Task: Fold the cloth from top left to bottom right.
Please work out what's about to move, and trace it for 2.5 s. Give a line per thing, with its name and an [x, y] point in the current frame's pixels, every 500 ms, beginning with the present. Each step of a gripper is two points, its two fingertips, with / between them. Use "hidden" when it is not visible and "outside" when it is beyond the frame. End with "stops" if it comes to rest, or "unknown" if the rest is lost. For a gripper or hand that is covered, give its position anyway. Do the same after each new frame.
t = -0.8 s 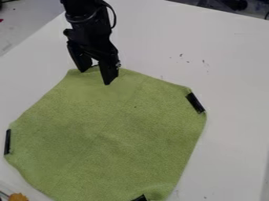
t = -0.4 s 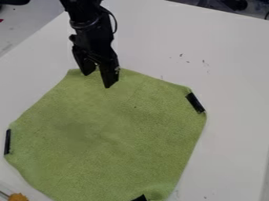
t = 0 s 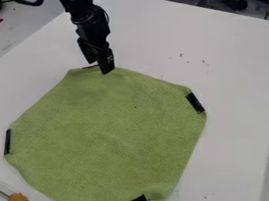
green cloth with black tape: [106, 136] [105, 134] [104, 131] [102, 125] [103, 128] [105, 134]
black robot gripper: [91, 63]/[105, 73] [92, 62]/[102, 70] [94, 58]/[99, 63] [94, 50]/[97, 52] [107, 66]/[109, 68] [122, 90]/[124, 91]

